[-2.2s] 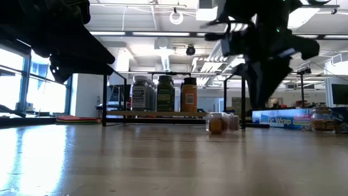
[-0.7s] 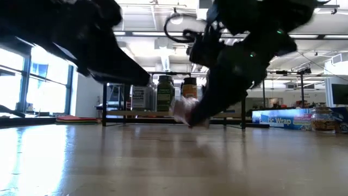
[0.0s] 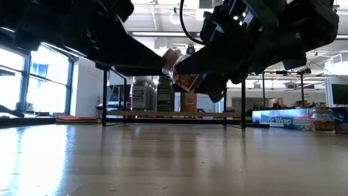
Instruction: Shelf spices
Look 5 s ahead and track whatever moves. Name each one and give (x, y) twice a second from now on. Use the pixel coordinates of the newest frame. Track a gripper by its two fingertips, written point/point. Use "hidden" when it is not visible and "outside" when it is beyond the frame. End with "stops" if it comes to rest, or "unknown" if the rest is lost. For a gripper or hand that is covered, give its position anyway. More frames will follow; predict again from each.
small glass jar of red spice: (184, 71) (185, 74) (186, 78) (185, 80) (185, 80) (184, 82) (184, 82) (185, 82) (183, 76) (181, 67) (178, 57)
robot's left gripper: (168, 73)/(165, 66) (193, 62)/(189, 57) (191, 74)/(187, 71) (187, 87)/(182, 80) (179, 77)/(176, 69) (177, 81)/(174, 68) (179, 76)/(178, 68) (182, 74)/(180, 63) (183, 71)/(181, 62) (183, 69)/(182, 61) (178, 53)/(178, 47)
robot's right gripper: (178, 72)/(174, 86) (179, 71)/(175, 85) (181, 75)/(176, 88) (180, 83)/(177, 93) (176, 78)/(173, 88) (179, 88)/(177, 97) (179, 87)/(177, 96) (179, 87)/(178, 96) (177, 74)/(175, 85) (178, 73)/(175, 85) (226, 97)/(221, 106)

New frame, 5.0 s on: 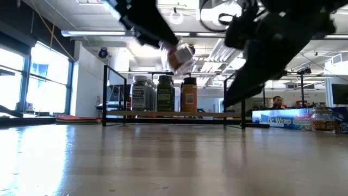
small glass jar of red spice: (178, 57) (194, 68) (209, 80) (217, 92) (219, 93) (221, 98) (225, 102) stops
robot's left gripper: (178, 53)/(178, 47) (206, 44)/(208, 42) (208, 75)/(210, 75) (216, 88)/(218, 89) (216, 88)/(218, 88) (218, 87)/(221, 86) (205, 58)/(207, 56) (160, 7)/(163, 1) (121, 8)/(124, 4) (114, 16)/(117, 11) (114, 12)/(118, 8)
robot's right gripper: (226, 97)/(221, 106) (265, 60)/(263, 69) (267, 57)/(267, 66) (266, 58)/(267, 67) (266, 58)/(267, 67) (265, 56)/(266, 65) (235, 49)/(236, 55) (211, 62)/(210, 63) (206, 67)/(206, 68) (213, 77)/(212, 78) (219, 90)/(219, 90)

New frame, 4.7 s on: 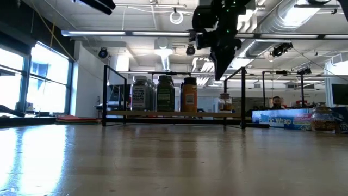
small glass jar of red spice: (225, 102) (225, 102) (221, 103) (215, 104) (211, 104) stops
small glass jar of brown spice: (322, 119) (322, 119) (322, 119) (322, 119) (322, 119) (322, 119) (322, 119) (322, 119) (322, 119) (319, 119) (310, 119)
robot's left gripper: (114, 13)/(117, 9) (114, 12)/(118, 8) (114, 12)/(118, 8) (114, 12)/(118, 8) (114, 12)/(118, 8) (114, 12)/(118, 8) (110, 11)/(113, 7) (107, 11)/(111, 9) stops
robot's right gripper: (217, 80)/(217, 80) (222, 90)/(221, 90) (223, 95)/(222, 95) (214, 96)/(213, 96) (209, 96)/(209, 95) (207, 94)/(207, 94) (222, 49)/(221, 49) (315, 67)/(315, 67) (332, 104)/(320, 101) (336, 116)/(324, 110) (328, 118)/(316, 114)

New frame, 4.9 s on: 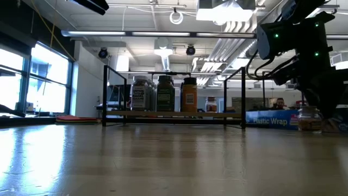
small glass jar of brown spice: (309, 119) (310, 119) (314, 119) (319, 119) (326, 119) (330, 119) (330, 119) (324, 118) (279, 106) (231, 94) (211, 93)
robot's left gripper: (107, 13)/(110, 9) (109, 11)/(112, 6) (109, 11)/(112, 6) (108, 11)/(111, 4) (107, 8)/(109, 0) (107, 7)/outside (107, 7)/outside (108, 6)/outside (109, 5)/outside stops
robot's right gripper: (329, 118)/(317, 113) (302, 119)/(296, 115) (305, 119)/(303, 116) (313, 121)/(313, 118) (287, 103)/(287, 103) (336, 82)/(332, 84) outside/(341, 115) (338, 122)/(334, 120) (290, 93)/(290, 95) (218, 74)/(220, 75) (218, 95)/(218, 94)

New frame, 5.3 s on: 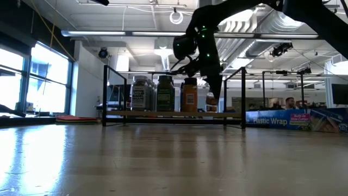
robot's left gripper: (111, 3)/outside (111, 3)/outside (112, 2)/outside (112, 2)/outside (111, 2)/outside outside outside outside (54, 2)/outside (27, 13)/outside (25, 14)/outside
robot's right gripper: (218, 98)/(219, 97) (218, 99)/(218, 98) (217, 99)/(218, 99) (220, 86)/(221, 85) (221, 95)/(219, 96) (215, 101)/(214, 101) (215, 64)/(214, 65) outside outside outside outside

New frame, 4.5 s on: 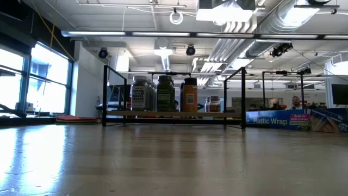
small glass jar of orange spice: hidden hidden hidden (249, 48) (218, 75) (214, 88) (217, 98) (218, 103) stops
robot's left gripper: (27, 13)/outside (25, 14)/outside (21, 16)/outside (43, 2)/outside outside outside outside outside outside outside outside
robot's right gripper: outside outside outside (219, 44)/(218, 48) (212, 75)/(210, 77) (212, 90)/(211, 91) (218, 102)/(217, 103) (217, 104)/(216, 103) (216, 88)/(216, 87) (218, 38)/(214, 40) (224, 13)/(222, 12)

